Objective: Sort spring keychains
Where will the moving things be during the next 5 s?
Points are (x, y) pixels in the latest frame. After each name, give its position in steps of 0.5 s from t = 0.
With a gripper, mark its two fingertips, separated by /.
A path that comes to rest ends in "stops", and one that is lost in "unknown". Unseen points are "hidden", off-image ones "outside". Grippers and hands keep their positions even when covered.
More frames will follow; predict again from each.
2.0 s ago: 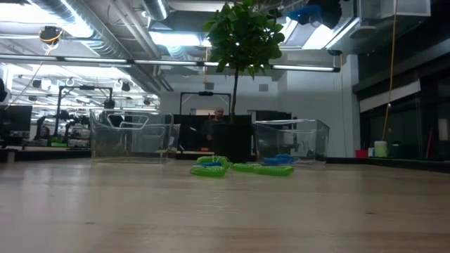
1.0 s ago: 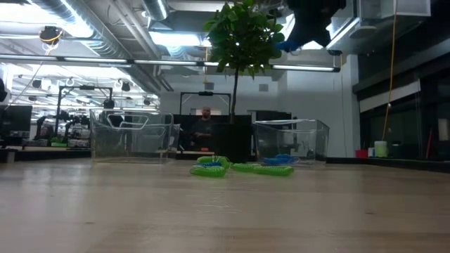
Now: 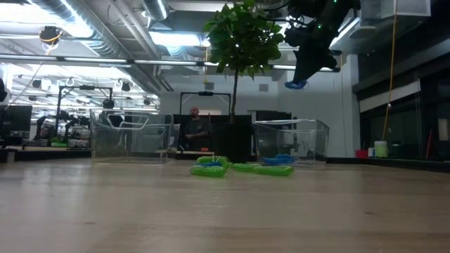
blue spring keychain: (295, 85) (291, 127) (287, 161) stops
robot's right gripper: (295, 87)/(297, 88) (290, 83)/(294, 85) (293, 54)/(296, 59) (282, 31)/(284, 38) outside/(256, 7) (236, 6)/(239, 17) outside/(232, 4) (241, 3)/(243, 17) (234, 51)/(237, 62) (194, 88)/(197, 96) (208, 134)/(203, 132)

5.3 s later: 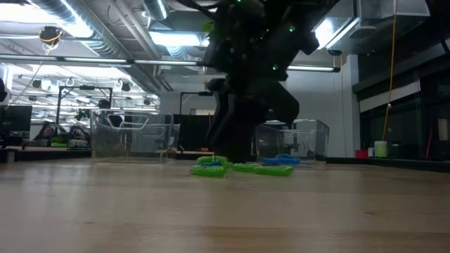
blue spring keychain: (209, 165) (209, 165) (209, 165) (211, 166) (215, 166) (205, 151) (174, 85) (145, 9) hidden hidden (238, 23)
green spring keychain: (213, 162) (213, 162) (214, 163) (216, 163) (220, 163) (209, 166) (198, 169) stops
robot's right gripper: (211, 148)/(206, 143) (214, 150)/(208, 145) (215, 165)/(208, 159) (218, 174)/(213, 169) (225, 176)/(224, 175) (219, 166)/(219, 166) (175, 74)/(175, 75) outside outside outside (242, 18)/(242, 18)

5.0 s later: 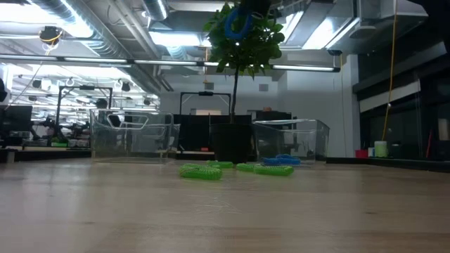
blue spring keychain: (238, 23) (256, 32) (277, 47) (296, 72) (301, 101) (302, 130) (304, 160) stops
robot's right gripper: (242, 18)/(242, 18) (259, 26)/(259, 26) (275, 35)/(275, 35) (295, 69)/(295, 69) (298, 83)/(298, 83) (294, 81)/(300, 84) (289, 77)/(296, 80) (283, 64)/(287, 69) (286, 52)/(288, 60) (294, 32)/(293, 46) outside

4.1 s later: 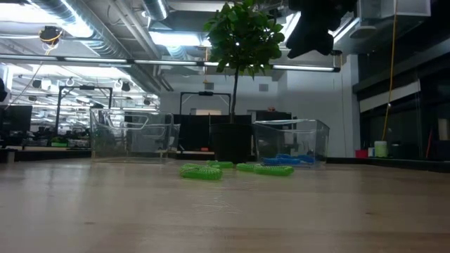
robot's left gripper: outside outside outside outside outside outside outside (208, 17)/(208, 16) (220, 73)/(220, 73) (216, 108)/(216, 108) (204, 123)/(204, 123)
robot's right gripper: (286, 52)/(288, 60) (303, 25)/(300, 41) outside outside/(336, 17) (365, 4)/(353, 21) (370, 20)/(357, 36) (374, 63)/(361, 73) (376, 72)/(362, 81) stops

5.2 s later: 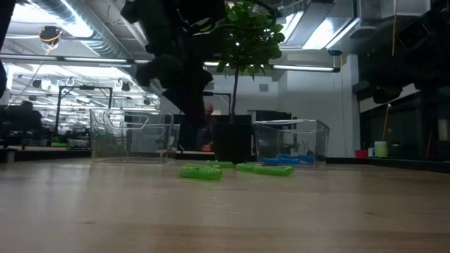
green spring keychain: (198, 169) (198, 169) (204, 168) (204, 168) (205, 168) (211, 132) (214, 51) (202, 25) (174, 53) (154, 66) (143, 78)
robot's left gripper: (205, 128)/(204, 128) (203, 157)/(196, 161) (209, 157)/(201, 162) (207, 171)/(198, 175) (200, 179)/(197, 180) (214, 124)/(214, 124) (216, 43)/(216, 43) (203, 16)/(203, 16) (178, 47)/(179, 47) (155, 66)/(156, 66) (149, 72)/(149, 72)

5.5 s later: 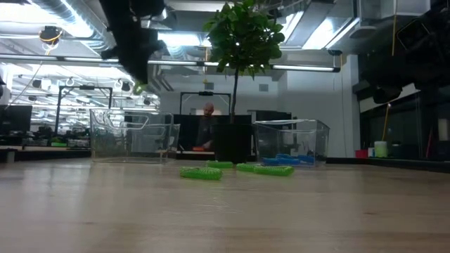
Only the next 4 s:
green spring keychain: (139, 89) (141, 105) (139, 153) (137, 155) stops
robot's left gripper: (145, 85)/(145, 85) (146, 101)/(147, 101) (144, 100)/(149, 99) (156, 98)/(163, 94) (200, 52)/(202, 42) (209, 29)/(208, 18) (224, 79)/(223, 72) (211, 151)/(204, 151) (207, 176)/(201, 179)

